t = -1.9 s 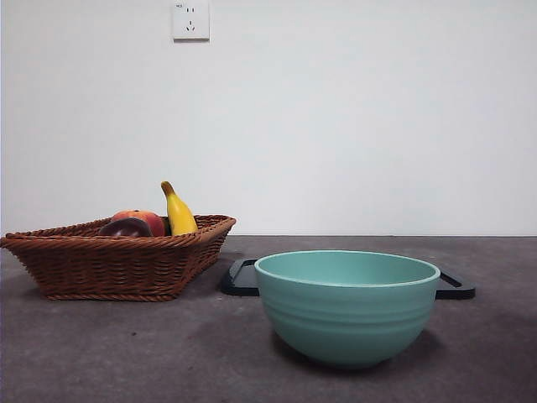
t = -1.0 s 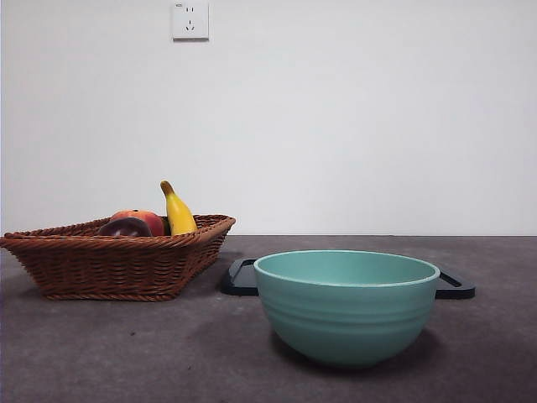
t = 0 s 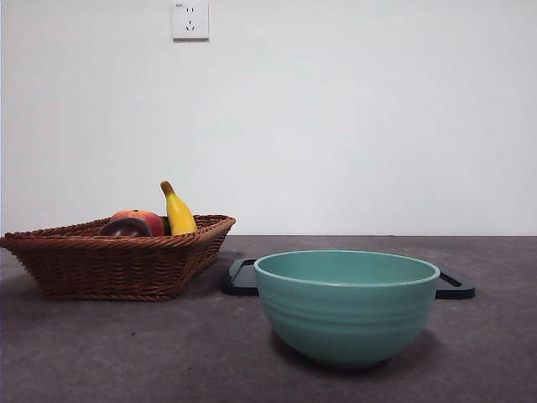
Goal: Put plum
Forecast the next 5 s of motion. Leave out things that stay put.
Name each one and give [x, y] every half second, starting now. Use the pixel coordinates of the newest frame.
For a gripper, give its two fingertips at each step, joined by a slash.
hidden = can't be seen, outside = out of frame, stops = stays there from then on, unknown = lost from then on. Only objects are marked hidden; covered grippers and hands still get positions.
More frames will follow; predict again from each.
dark purple plum: [125, 243] [125, 243] [125, 243] [125, 243] [125, 243] [125, 243] [125, 243] [125, 243] [125, 243] [125, 244] [121, 225]
left gripper: outside outside outside outside outside [24, 75]/[82, 36] [70, 152]/[128, 133] [95, 204]/[149, 194] [101, 230]/[152, 224] [104, 244]/[151, 241] [103, 225]/[148, 231]

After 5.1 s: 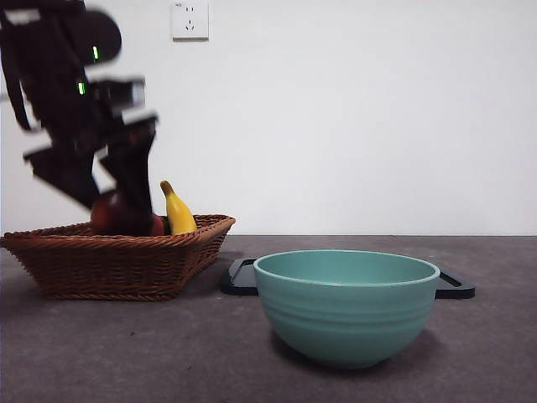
dark purple plum: [119, 217] [236, 76] [337, 223] [339, 289] [347, 296] stops
left gripper: [102, 216]/[148, 225] [209, 89]/[266, 67] [312, 223]/[375, 223] [318, 285]/[379, 291] [326, 267]/[391, 276] [259, 100]/[314, 85] [129, 22]/[170, 0] [73, 41]/[100, 0] [55, 47]/[77, 0] stops
right gripper: outside outside outside outside outside outside outside outside [470, 132]/[526, 186] [402, 220]/[453, 241] [387, 280]/[420, 278]

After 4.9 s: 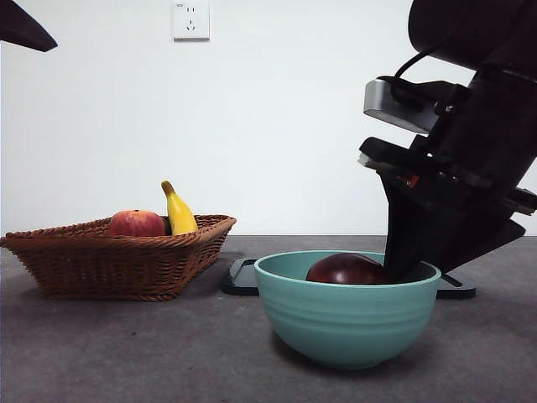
dark purple plum: [347, 296] [343, 289] [327, 182] [332, 236] [333, 246] stops
teal bowl: [347, 307] [344, 301] [325, 190] [331, 243] [332, 253] stops
left gripper: [55, 47]/[77, 0] [57, 46]/[79, 0] [57, 46]/[79, 0] [57, 46]/[79, 0] [57, 46]/[79, 0] [57, 46]/[79, 0] [57, 46]/[79, 0] [57, 46]/[79, 0] [72, 42]/[95, 0] [192, 34]/[227, 8] [281, 121]/[326, 90]
right gripper: [387, 280]/[422, 279] [386, 276]/[411, 271] [369, 176]/[386, 176] [367, 230]/[380, 230] [358, 227]/[383, 232] [403, 50]/[433, 62] [482, 0]/[514, 2] outside outside outside outside

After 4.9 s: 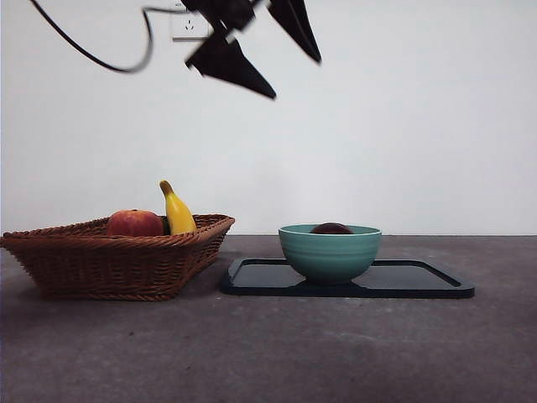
dark purple plum: [333, 246] [333, 246] [333, 246] [333, 246] [330, 228] [297, 131] [196, 4] [111, 49] [112, 154] [123, 213] [131, 243]
left gripper: [274, 97]/[320, 61] [299, 181]/[343, 164] [315, 236]/[358, 232] [317, 243]/[357, 240] [315, 226]/[354, 224] [280, 126]/[322, 126] [176, 0]/[222, 0] [86, 46]/[139, 43] [92, 147]/[141, 143] [107, 207]/[150, 207] [116, 238]/[156, 240]

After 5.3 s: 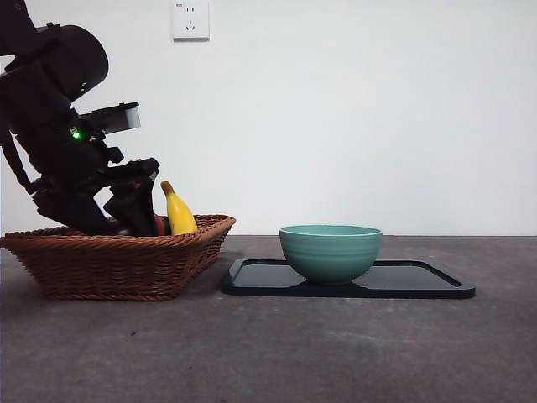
teal bowl: [331, 254] [331, 254] [331, 254] [331, 254] [331, 254] [331, 254] [331, 254] [331, 254] [331, 254] [332, 252] [342, 186]
left gripper: [116, 238]/[157, 240] [106, 240]/[156, 239] [101, 172]/[151, 164] [90, 80]/[139, 51] [71, 49]/[110, 5] [49, 46]/[77, 1] [42, 45]/[67, 0] stops
right gripper: outside outside outside outside outside outside outside [425, 65]/[462, 91] [369, 175]/[400, 186] [363, 234]/[385, 239] [379, 177]/[391, 179]

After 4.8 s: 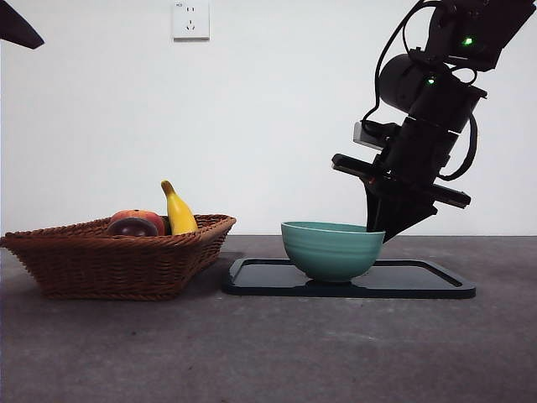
teal bowl: [332, 251] [355, 118] [379, 78] [361, 206] [349, 304] [352, 308] stops
left gripper: [43, 44]/[67, 0] [43, 44]/[67, 0] [43, 44]/[67, 0] [43, 44]/[67, 0] [43, 44]/[67, 0] [43, 44]/[67, 0] [43, 44]/[67, 0] [42, 44]/[67, 0] [43, 39]/[68, 0] [53, 8]/[76, 0] [53, 4]/[76, 0]
right gripper: [368, 242]/[380, 243] [395, 109]/[410, 111] [424, 65]/[448, 69] [403, 187]/[425, 186] [385, 273]/[410, 269] [385, 205]/[424, 213] [409, 13]/[448, 37] outside outside outside outside

